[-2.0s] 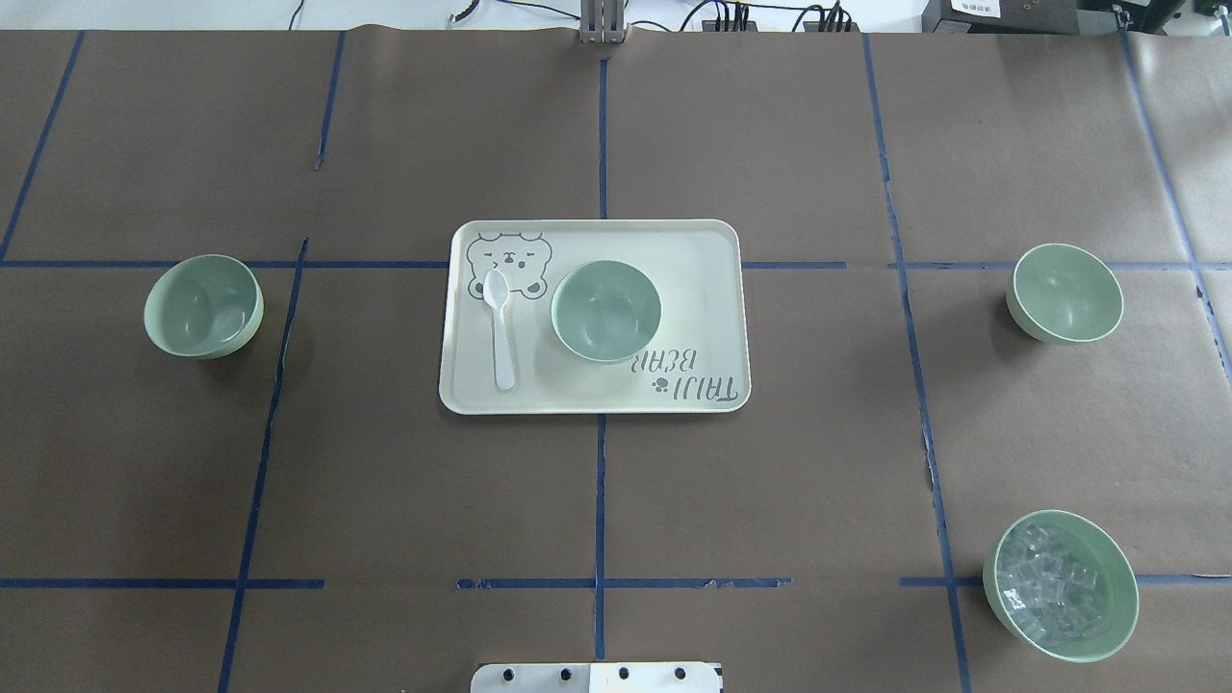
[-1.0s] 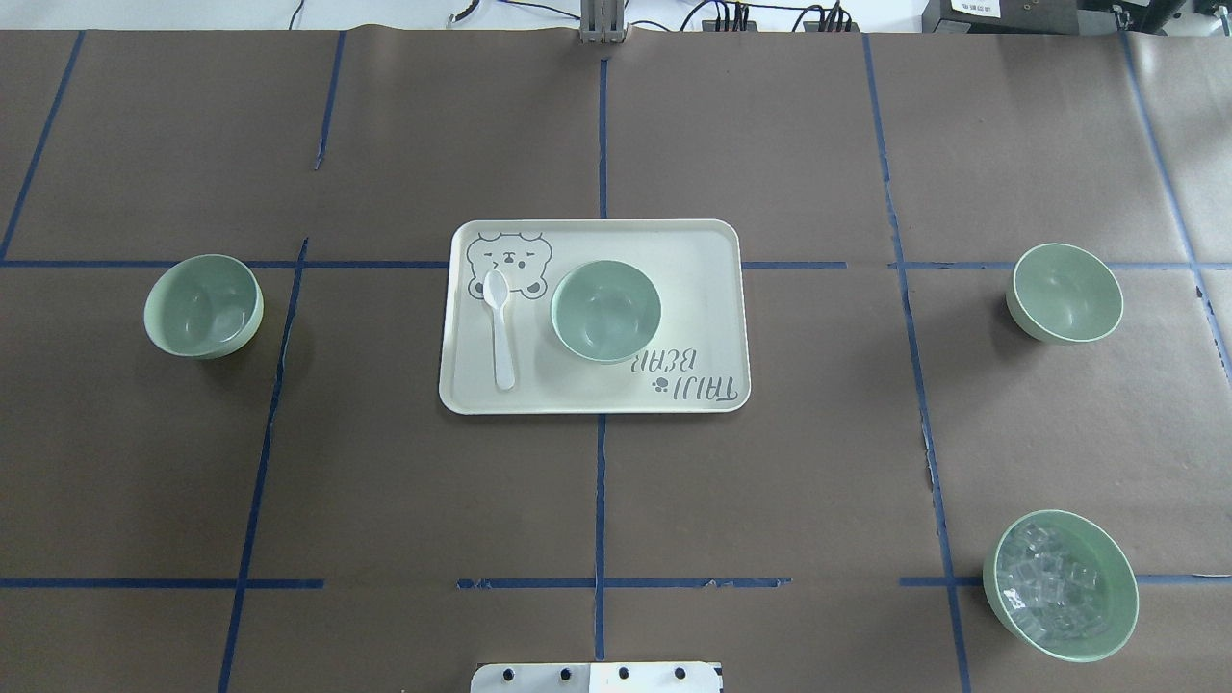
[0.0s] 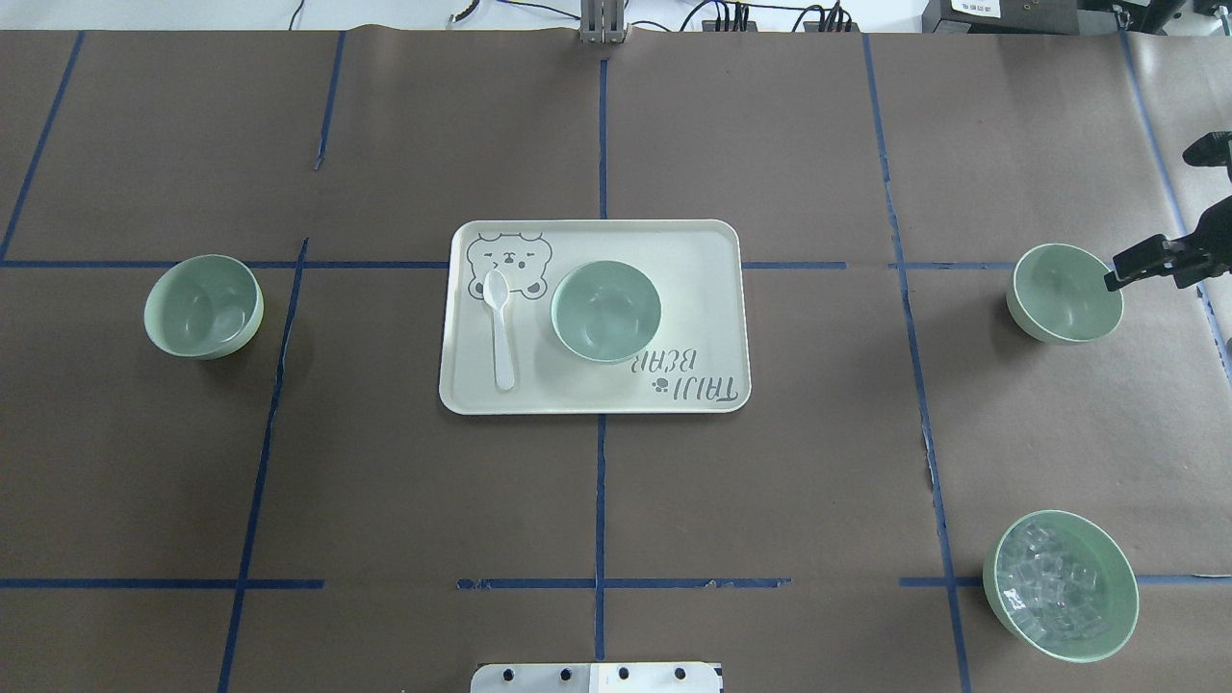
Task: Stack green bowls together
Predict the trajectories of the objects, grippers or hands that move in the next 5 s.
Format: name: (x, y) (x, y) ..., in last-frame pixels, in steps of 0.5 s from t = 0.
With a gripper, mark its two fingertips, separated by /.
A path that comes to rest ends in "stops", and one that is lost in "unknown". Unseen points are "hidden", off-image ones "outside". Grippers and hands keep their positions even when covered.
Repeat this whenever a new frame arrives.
empty green bowl: (1065, 295) (1065, 295) (1052, 295) (968, 292) (811, 288) (654, 283) (615, 291) (602, 295) stops
robot's right gripper: (1108, 285)/(1173, 282) (1073, 300)/(1135, 300) (1086, 306)/(1095, 306) (1035, 286)/(1039, 286) (833, 300)/(836, 300) (703, 296)/(707, 297) (662, 297)/(665, 298) (652, 309)/(655, 310) (653, 306)/(656, 307) (652, 306)/(656, 307) (640, 304)/(668, 311)

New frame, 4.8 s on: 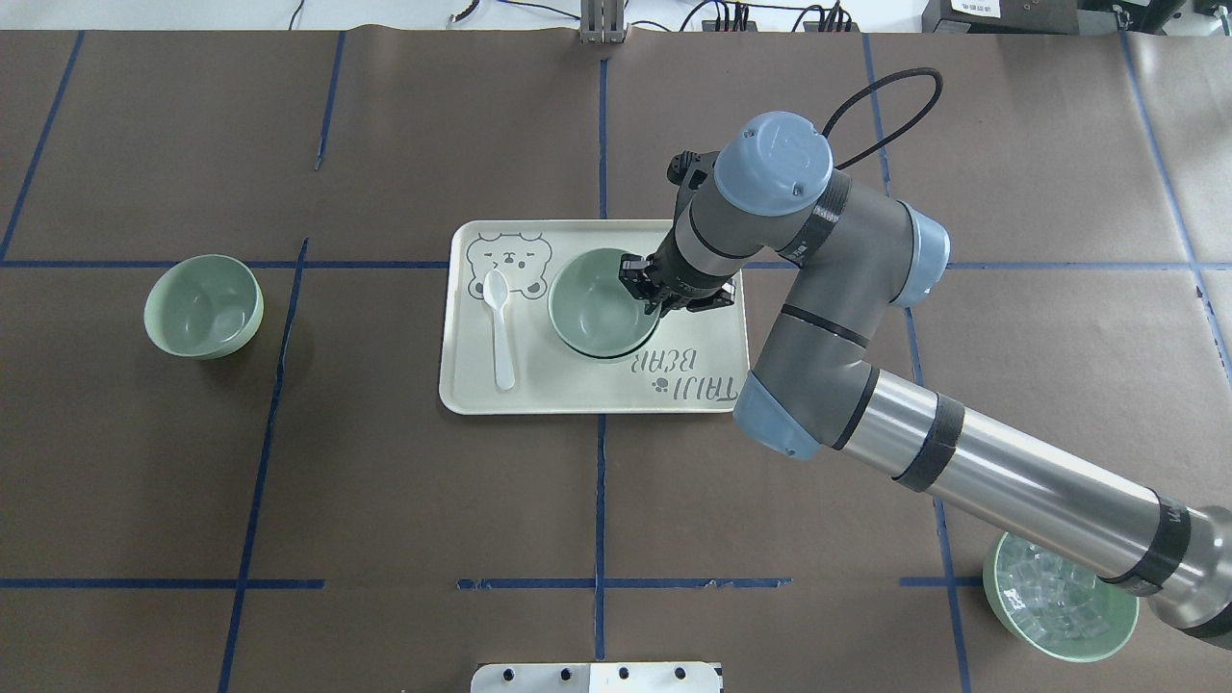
empty green bowl: (204, 306) (204, 306) (204, 306) (204, 306) (204, 306) (213, 305) (336, 267) (502, 261) (596, 286) (603, 287) (607, 289)
robot's left gripper: outside outside outside (61, 282)/(118, 294) (130, 311)/(182, 315) (165, 312)/(183, 313) (262, 263)/(266, 263) (497, 281)/(501, 281) (552, 306)/(556, 305) stops
robot's right gripper: (652, 307)/(657, 308) (624, 288)/(680, 303) (716, 223)/(784, 249) (815, 200)/(882, 222) (823, 201)/(889, 223) (824, 202)/(891, 224) (832, 197)/(899, 220) (878, 198)/(945, 218) stops

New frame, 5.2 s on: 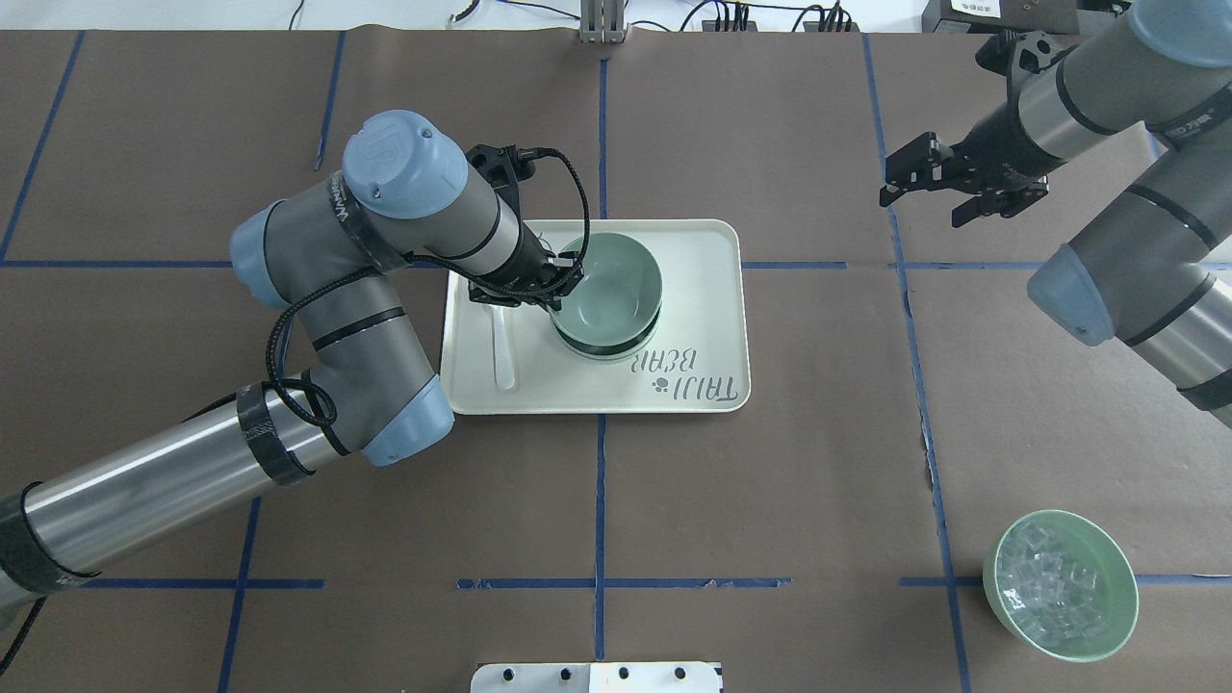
robot's left gripper: (554, 304)/(558, 303) (549, 304)/(563, 301) (492, 286)/(555, 279) (309, 221)/(380, 235) outside/(48, 187) outside outside outside outside outside outside
robot's right gripper: (883, 201)/(950, 220) (884, 201)/(950, 220) (886, 201)/(952, 220) (977, 202)/(1044, 213) (1181, 192)/outside outside outside outside outside outside outside

